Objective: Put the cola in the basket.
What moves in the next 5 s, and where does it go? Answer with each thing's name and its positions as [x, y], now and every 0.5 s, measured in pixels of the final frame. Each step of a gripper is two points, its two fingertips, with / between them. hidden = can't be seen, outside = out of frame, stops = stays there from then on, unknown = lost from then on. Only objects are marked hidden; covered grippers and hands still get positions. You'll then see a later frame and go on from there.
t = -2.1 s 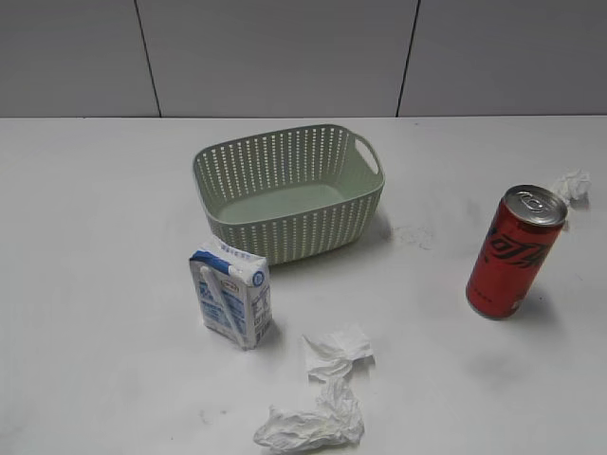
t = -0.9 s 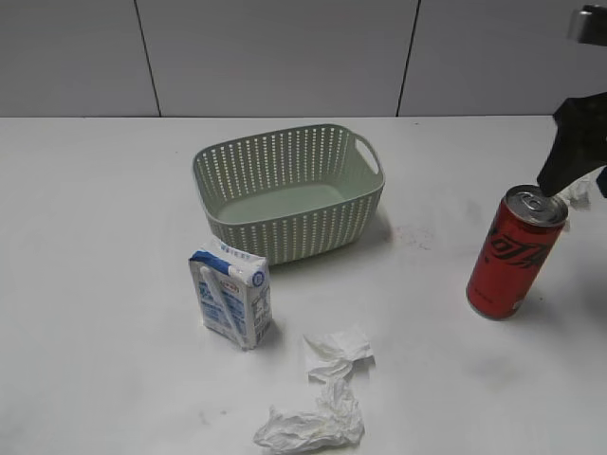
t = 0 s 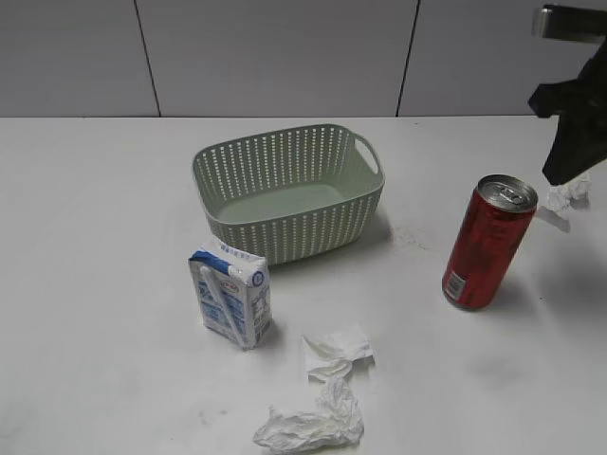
robot's right gripper: [552, 180]/[552, 180] [560, 82]/[583, 82] outside outside outside outside outside outside outside [514, 160]/[576, 151] [463, 209]/[524, 199]

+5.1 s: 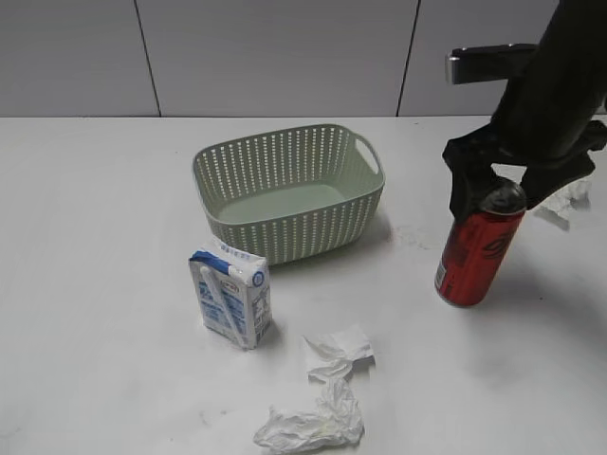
red cola can: [480, 241] [480, 242] [484, 227] [486, 140] [423, 53] [304, 139] [297, 172] [294, 180] [287, 178] stops
robot's right gripper: [459, 216]/[519, 206] [452, 236]/[504, 228] [457, 236]/[506, 229] [463, 136]/[511, 124] [403, 9]/outside [276, 131]/[314, 110] [279, 181]/[312, 158] [275, 188]/[308, 165] [260, 188]/[304, 162] [317, 35]/[373, 24] [517, 30]/[577, 32]

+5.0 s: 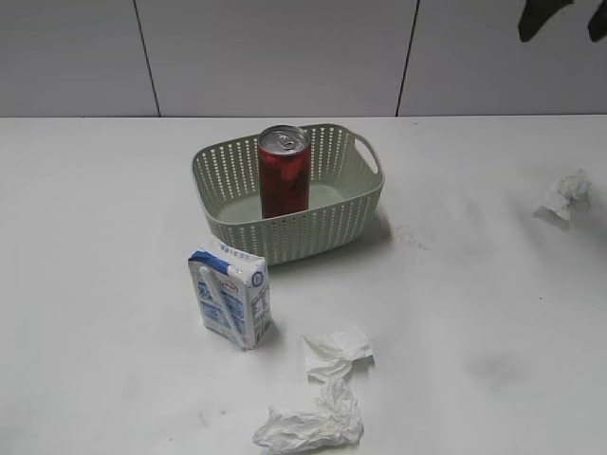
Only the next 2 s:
robot's right gripper: [524, 35]/[584, 36] outside outside outside outside

